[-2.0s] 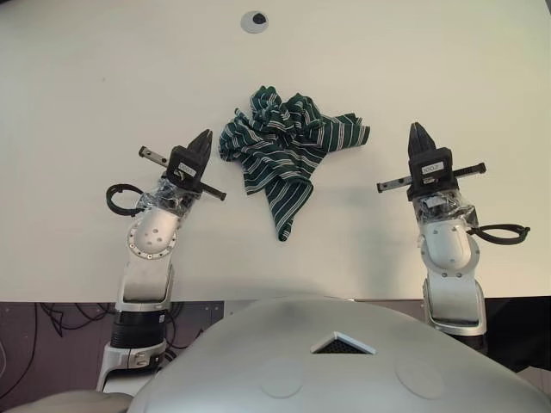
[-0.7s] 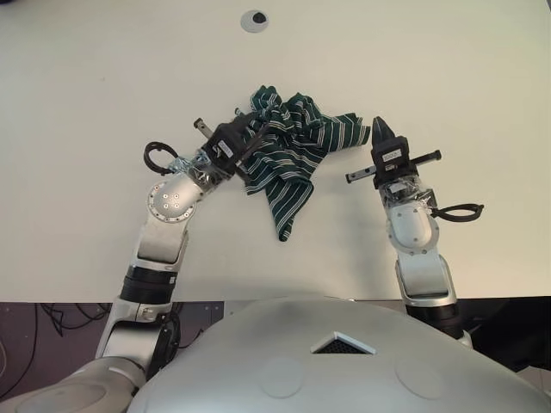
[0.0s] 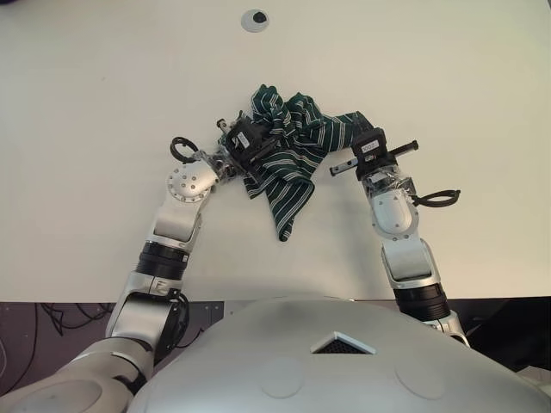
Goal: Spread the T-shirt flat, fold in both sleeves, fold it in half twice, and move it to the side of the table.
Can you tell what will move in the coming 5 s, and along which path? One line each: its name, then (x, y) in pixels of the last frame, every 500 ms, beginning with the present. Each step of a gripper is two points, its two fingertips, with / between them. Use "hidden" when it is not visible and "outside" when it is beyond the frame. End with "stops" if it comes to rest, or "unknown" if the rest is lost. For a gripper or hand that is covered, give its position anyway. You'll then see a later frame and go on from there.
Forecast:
green striped T-shirt: (287, 151) (274, 149) (264, 149) (262, 151) (262, 152) (262, 152) (264, 153) (266, 153) (269, 154) (270, 160) (268, 168)
left gripper: (273, 127)/(280, 136) (226, 117)/(231, 122) (173, 113)/(180, 121) (142, 110)/(157, 124) (165, 104)/(180, 119) (211, 101)/(222, 113) (206, 116)/(213, 123) (209, 122)/(213, 128) (219, 129)/(222, 133) (245, 149)/(247, 155) (254, 192)/(255, 197)
right gripper: (359, 112)/(355, 114) (359, 112)/(355, 114) (360, 112)/(355, 114) (357, 113)/(353, 115) (355, 117)/(350, 118) (352, 121)/(348, 122) (352, 121)/(347, 123) (351, 121)/(347, 123) (351, 120)/(347, 122) (354, 116)/(350, 118) (352, 121)/(347, 131)

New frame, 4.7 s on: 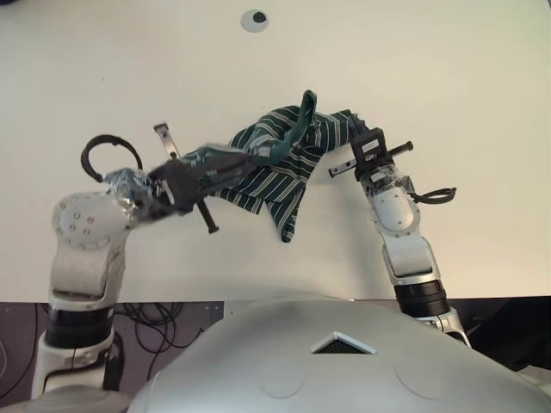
green striped T-shirt: (270, 162) (266, 172) (264, 178) (264, 177) (265, 177) (270, 154) (282, 97) (294, 41) (292, 8) (289, 11) (290, 75)
left gripper: (255, 157)/(257, 163) (254, 215)/(254, 219) (256, 248)/(256, 251) (262, 244)/(262, 248) (268, 241)/(268, 244) (272, 238)/(272, 242) outside outside outside outside (205, 152)/(205, 157)
right gripper: (356, 114)/(350, 116) (349, 126)/(344, 140) (343, 136)/(339, 156) (336, 144)/(334, 158) (330, 152)/(329, 160) (326, 157)/(326, 161) outside outside outside outside (395, 166)/(395, 171)

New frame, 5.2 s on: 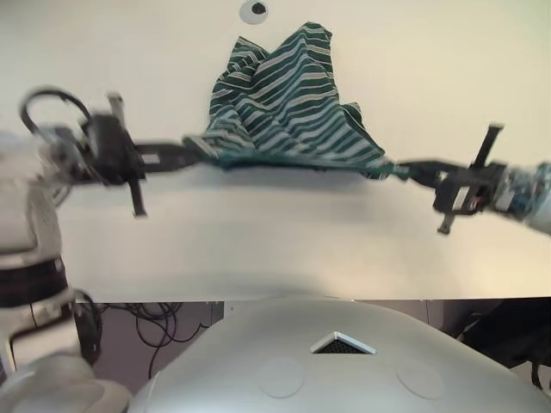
green striped T-shirt: (288, 116) (299, 194) (298, 194) (293, 199) (290, 207) (297, 208) (295, 203) (291, 191) (287, 179) stops
left gripper: (205, 152)/(205, 157) (228, 281)/(227, 293) (227, 210)/(231, 220) (207, 187)/(211, 194) (186, 168)/(187, 172) (223, 99)/(224, 103) (247, 96)/(249, 101) (214, 86)/(215, 91) (180, 76)/(182, 81) (167, 191)/(173, 200) (178, 213)/(184, 222)
right gripper: (395, 166)/(395, 171) (361, 265)/(357, 279) (365, 203)/(359, 213) (373, 173)/(368, 180) (382, 176)/(378, 179) (360, 166)/(357, 169) (329, 171)/(326, 175) (332, 173)/(330, 177) (336, 176)/(333, 180) (323, 168)/(320, 171) (325, 172)/(323, 176)

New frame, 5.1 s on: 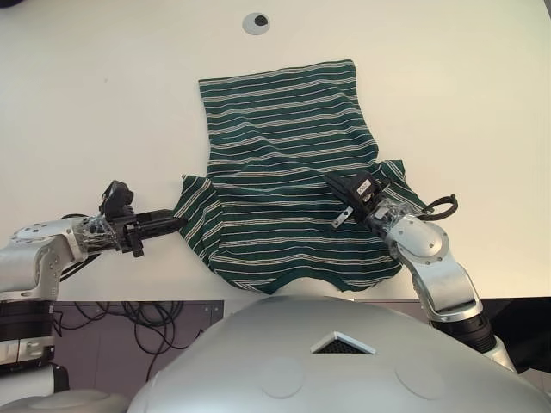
green striped T-shirt: (289, 182) (283, 179) (291, 178) (297, 177) (296, 178) (289, 181) (289, 181) (282, 180) (277, 179) stops
left gripper: (181, 213)/(188, 221) (165, 190)/(167, 195) (231, 208)/(232, 214) (266, 222)/(266, 231) (265, 221)/(264, 241) (245, 222)/(247, 243) (243, 204)/(243, 231) (243, 214)/(242, 241) (228, 201)/(232, 228) (196, 218)/(199, 250) (203, 225)/(201, 260)
right gripper: (326, 174)/(324, 178) (363, 127)/(359, 130) (378, 122)/(373, 126) (400, 160)/(393, 163) (426, 205)/(411, 208) (401, 212)/(395, 216) (390, 210)/(385, 214) (338, 220)/(334, 225) (321, 208)/(304, 225) (378, 219)/(362, 246) (350, 232)/(352, 264)

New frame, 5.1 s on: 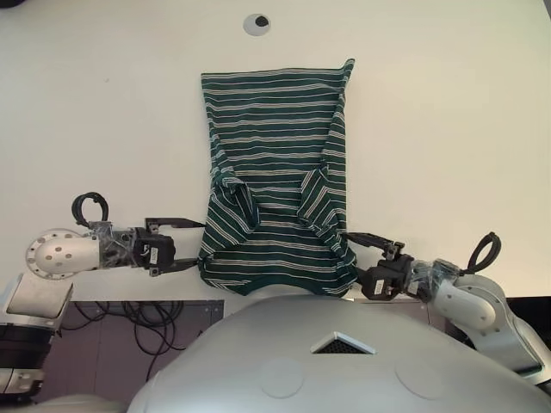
green striped T-shirt: (277, 179) (275, 184) (274, 188) (276, 173) (271, 143) (266, 136) (266, 134) (267, 135) (268, 140) (269, 172) (273, 172)
left gripper: (207, 225)/(203, 261) (212, 245)/(211, 264) (216, 254)/(216, 260) (210, 191)/(211, 200) (205, 121)/(207, 129) (196, 104)/(197, 110) (193, 76)/(195, 82) (216, 77)/(217, 82) (227, 123)/(229, 127) (278, 89)/(279, 94) (253, 109)/(254, 114)
right gripper: (339, 234)/(346, 267) (343, 247)/(346, 265) (355, 253)/(354, 260) (376, 195)/(373, 205) (348, 118)/(347, 127) (330, 84)/(329, 92) (332, 60)/(331, 66) (329, 90)/(329, 95) (316, 169)/(314, 175) (290, 220)/(289, 225) (312, 216)/(311, 221)

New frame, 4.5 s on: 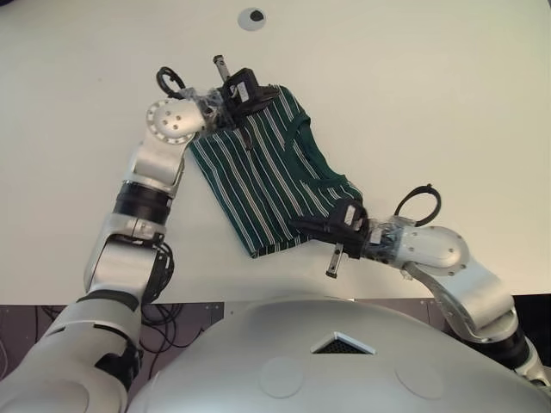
green striped T-shirt: (269, 172) (273, 172) (277, 170) (283, 166) (283, 166) (283, 166) (284, 165) (284, 183) (280, 181) (272, 156) (269, 145)
left gripper: (278, 89)/(279, 94) (253, 109)/(254, 114) (236, 122)/(237, 128) (243, 123)/(245, 138) (223, 198)/(226, 224) (234, 208)/(238, 235) (242, 210)/(243, 225) (241, 233)/(241, 238) (232, 205)/(233, 211) (222, 139)/(225, 145) (213, 94)/(216, 99)
right gripper: (290, 220)/(289, 225) (312, 216)/(311, 221) (334, 208)/(332, 214) (351, 194)/(343, 211) (337, 231)/(327, 262) (330, 221)/(322, 248) (321, 230)/(318, 241) (330, 250)/(329, 255) (329, 216)/(329, 221) (318, 141)/(317, 147) (315, 105)/(313, 112)

